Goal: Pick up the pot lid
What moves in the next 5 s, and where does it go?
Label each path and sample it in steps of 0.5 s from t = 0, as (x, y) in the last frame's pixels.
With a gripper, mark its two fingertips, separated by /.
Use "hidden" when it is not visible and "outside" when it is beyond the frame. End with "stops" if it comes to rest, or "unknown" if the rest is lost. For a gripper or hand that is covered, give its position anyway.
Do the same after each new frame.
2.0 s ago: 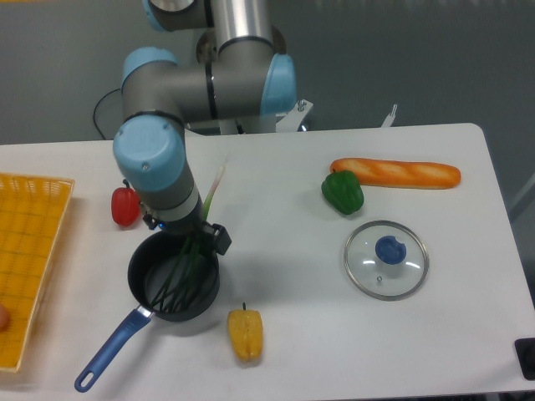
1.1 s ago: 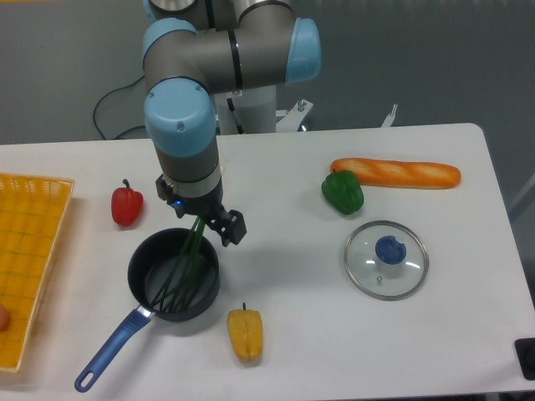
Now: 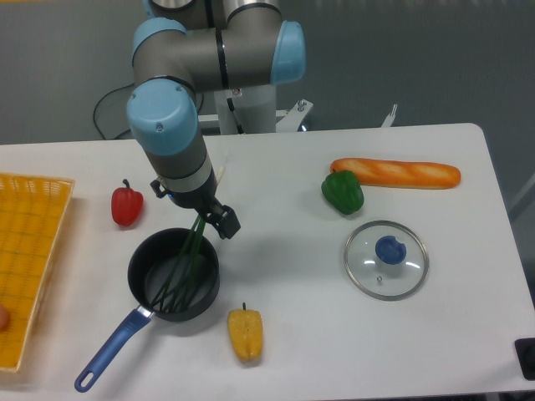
gripper: (225, 233)/(189, 204) (226, 233)/(191, 205) (247, 237)/(209, 211) (311, 234)/(275, 203) (330, 235)/(296, 201) (345, 235)/(316, 198) (367, 233)/(340, 195) (378, 238)/(349, 202) (393, 237)/(362, 203) (410, 227)/(373, 198) (399, 222)/(363, 195)

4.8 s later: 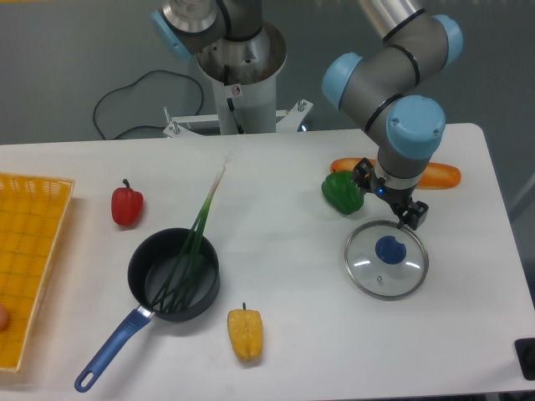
gripper: (398, 224)/(363, 196) (400, 225)/(361, 202) (410, 238)/(369, 219) (417, 251)/(374, 233) (416, 256)/(373, 237) (416, 262)/(375, 242) (415, 263)/(374, 244) (412, 263)/(371, 244) stops

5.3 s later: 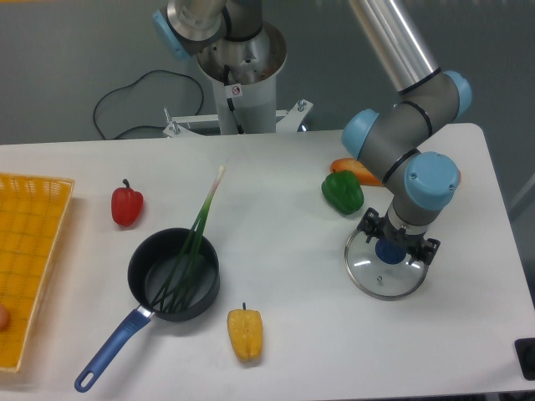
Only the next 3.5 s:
glass pot lid with blue knob: (386, 260) (386, 260) (386, 260) (386, 260) (391, 261) (393, 263) (373, 259) (342, 258)
gripper: (410, 259)/(371, 239) (410, 260)/(373, 241) (409, 261)/(372, 242) (407, 261)/(374, 244) (409, 262)/(381, 248) (413, 263)/(387, 250) (394, 253)/(368, 239) (355, 257)/(331, 240)

